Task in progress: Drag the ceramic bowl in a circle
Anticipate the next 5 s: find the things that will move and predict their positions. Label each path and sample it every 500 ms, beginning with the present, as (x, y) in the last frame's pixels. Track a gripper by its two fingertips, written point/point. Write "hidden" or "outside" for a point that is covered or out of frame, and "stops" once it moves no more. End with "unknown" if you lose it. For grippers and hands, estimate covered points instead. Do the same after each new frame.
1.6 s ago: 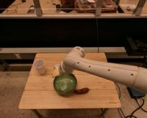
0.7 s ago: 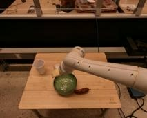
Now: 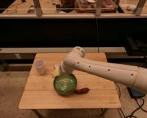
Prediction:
robot's right gripper: (68, 73)/(53, 77) (70, 77)/(56, 82) (71, 75)/(58, 79) (73, 76)/(60, 79) (78, 75)/(65, 78) (80, 75)/(67, 79) (79, 77)/(68, 81) (73, 80)/(69, 82) (71, 81)/(71, 82) stops

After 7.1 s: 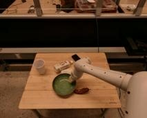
robot's right gripper: (72, 81)/(71, 82) (72, 81)/(70, 82) (72, 81)/(71, 82) (72, 81)/(71, 82) (72, 81)/(71, 82) (72, 81)/(71, 82) (72, 81)/(71, 82) (72, 81)/(71, 82) (72, 81)/(71, 82) (74, 81)/(69, 83) (77, 79)/(66, 84)

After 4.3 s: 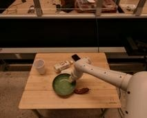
green ceramic bowl: (64, 85) (64, 85) (64, 85) (64, 85) (65, 85) (65, 85) (59, 90) (54, 95) (53, 90) (53, 86) (54, 88)
robot's right gripper: (72, 81)/(70, 82) (76, 80)/(67, 83) (77, 79)/(66, 84) (74, 80)/(69, 82) (72, 82)/(71, 83) (76, 81)/(67, 84) (72, 83)/(65, 87) (64, 88)/(63, 88) (58, 84)/(58, 84) (62, 77)/(61, 78) (64, 81)/(63, 81)

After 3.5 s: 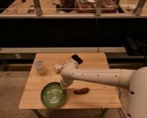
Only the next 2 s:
green ceramic bowl: (54, 95) (53, 90) (53, 86) (54, 88) (52, 91)
robot's right gripper: (64, 88)/(63, 88) (58, 84)/(58, 84) (62, 77)/(61, 78) (64, 81)/(63, 81) (64, 85)/(64, 85)

